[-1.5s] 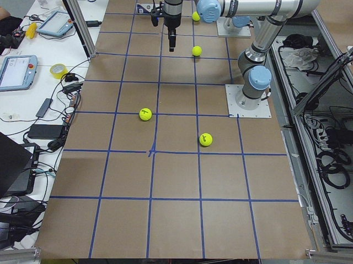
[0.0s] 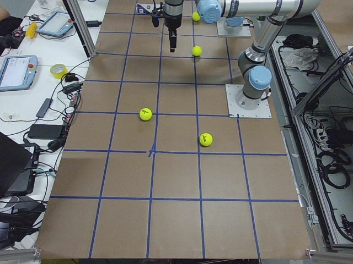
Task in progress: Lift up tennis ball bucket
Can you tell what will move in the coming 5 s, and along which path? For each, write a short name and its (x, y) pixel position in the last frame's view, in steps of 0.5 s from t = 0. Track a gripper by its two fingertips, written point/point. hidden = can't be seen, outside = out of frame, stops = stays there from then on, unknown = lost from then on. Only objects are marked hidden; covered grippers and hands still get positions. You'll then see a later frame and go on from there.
clear tennis ball can with white label: (148, 9) (148, 9) (148, 9) (148, 9) (148, 9) (148, 10) (144, 13) (141, 17) (139, 29) (141, 43) (145, 53)
robot's right gripper: outside (131, 4)/outside (135, 8)/(136, 2) (138, 11)/(139, 6) (138, 13)/(139, 8) (138, 13)/(139, 8) (135, 12)/(135, 7) (133, 22)/(129, 17) (138, 39)/(128, 35) (147, 56)/(136, 54) (151, 62)/(140, 61)

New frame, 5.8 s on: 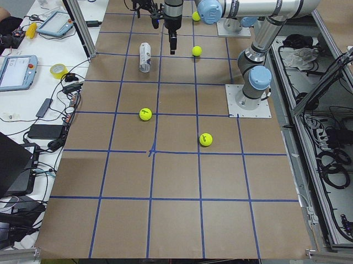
robot's left gripper: (172, 55)/(171, 44) (166, 58)/(164, 46) (149, 55)/(146, 41) (139, 63)/(136, 49) (137, 64)/(136, 50) (138, 65)/(137, 51) (138, 66)/(137, 53) (143, 68)/(142, 55) (147, 67)/(144, 55) (146, 59)/(145, 55) (137, 50)/(136, 48)
robot's right gripper: (152, 24)/(140, 21) outside outside outside outside outside stops

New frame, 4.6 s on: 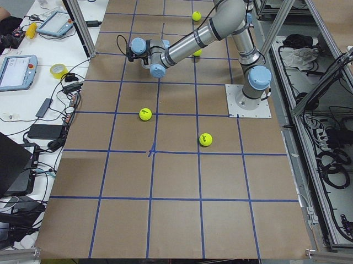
clear tennis ball can with white label: (146, 54) (139, 52) (132, 49) (135, 52) (139, 56) stops
robot's left gripper: (146, 58)/(145, 54) (134, 47)/(134, 46) (128, 40)/(128, 40) (134, 43)/(134, 43) (140, 47)/(140, 47) (141, 48)/(141, 47) (140, 42)/(142, 34) (140, 37)/(140, 26) (148, 46)/(148, 33) (159, 51)/(158, 39) (164, 46)/(164, 35)

